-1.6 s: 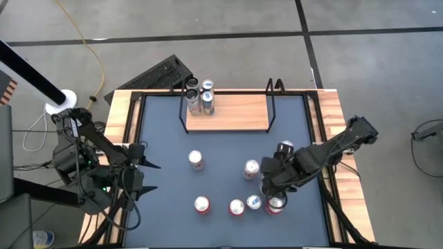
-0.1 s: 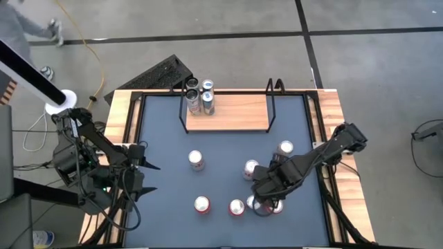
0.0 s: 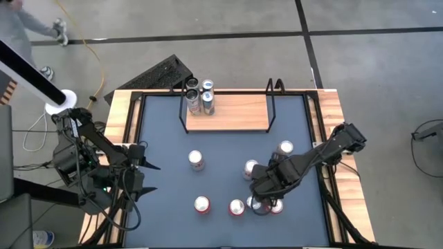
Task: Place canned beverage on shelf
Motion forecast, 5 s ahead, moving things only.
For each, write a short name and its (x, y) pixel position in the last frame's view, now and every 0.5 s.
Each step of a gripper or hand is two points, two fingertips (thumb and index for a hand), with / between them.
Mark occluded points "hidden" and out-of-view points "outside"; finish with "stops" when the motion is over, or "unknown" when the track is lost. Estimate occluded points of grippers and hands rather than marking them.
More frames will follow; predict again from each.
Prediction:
silver Diet Coke can: (251, 170) (251, 170) (251, 170) (251, 170) (251, 170) (251, 170) (251, 170) (249, 168) (243, 163) (236, 158) (233, 155)
robot's right gripper: (266, 189)/(271, 171) (265, 188)/(270, 171) (266, 185)/(272, 168) (268, 187)/(273, 170) (268, 190)/(272, 174) (268, 192)/(271, 177) (269, 190)/(272, 178) (272, 181)/(275, 169) (261, 155)/(264, 143) (245, 137)/(247, 125) (226, 122)/(227, 110)

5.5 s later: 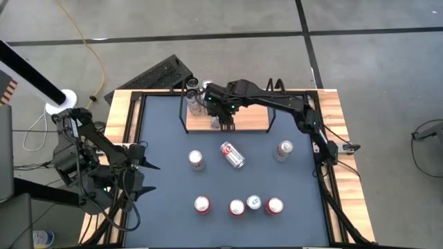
silver can with black top: (216, 118) (219, 118) (223, 118) (226, 117) (226, 116) (226, 116) (226, 116) (226, 116) (225, 117) (223, 117) (220, 117)
robot's right gripper: (221, 121)/(221, 110) (222, 119)/(222, 108) (228, 121)/(227, 110) (229, 121)/(228, 110) (228, 120)/(227, 108) (232, 107)/(233, 93) (240, 109)/(240, 108) (237, 113)/(237, 113) (231, 116)/(231, 116) (239, 113)/(239, 113) (231, 120)/(231, 120)

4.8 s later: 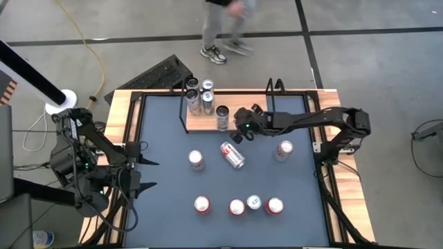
silver can with black top: (222, 118) (216, 116) (210, 114) (206, 113) (205, 113) (199, 114) (198, 114) (198, 114) stops
passerby's hand: (243, 12)/(239, 17) (320, 49)/(316, 54) (397, 86)/(392, 92) (426, 152)/(422, 158) (401, 193)/(402, 202) outside outside outside outside outside outside
robot's right gripper: (235, 120)/(235, 120) (224, 120)/(224, 120) (216, 115)/(216, 115) (213, 113)/(213, 113) (210, 109)/(210, 109) (209, 112)/(209, 112) (207, 113)/(207, 113) (205, 112)/(205, 112) (204, 111)/(204, 111) stops

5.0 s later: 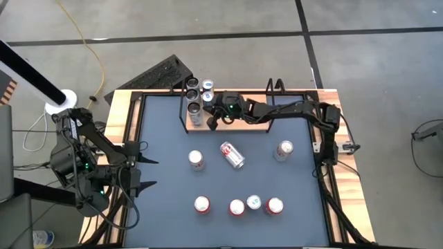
robot's right gripper: (203, 107)/(203, 107) (202, 114)/(202, 114) (201, 108)/(201, 108) (201, 118)/(201, 118) (202, 110)/(202, 110) (202, 113)/(202, 113) (200, 110)/(200, 110) (200, 110)/(200, 110) (200, 117)/(200, 117) (200, 110)/(200, 110) (222, 116)/(222, 116)

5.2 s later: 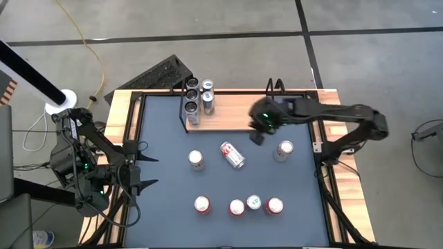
robot's right gripper: (248, 126)/(248, 125) (251, 174)/(252, 160) (253, 200)/(253, 184) (253, 211)/(253, 192) (254, 210)/(254, 191) (253, 211)/(252, 193) (253, 212)/(251, 195) (254, 208)/(253, 192) (252, 212)/(251, 195) (251, 212)/(250, 195) (265, 205)/(257, 190)

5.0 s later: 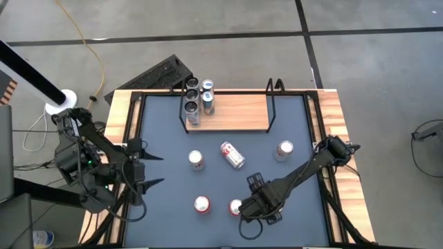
robot's right gripper: (265, 205)/(257, 190) (256, 211)/(248, 196) (254, 212)/(248, 196) (252, 212)/(247, 197) (253, 211)/(249, 198) (251, 206)/(249, 196) (248, 188)/(247, 178) (228, 151)/(227, 141) (221, 124)/(220, 115) (219, 121)/(218, 113) (218, 122)/(217, 112)

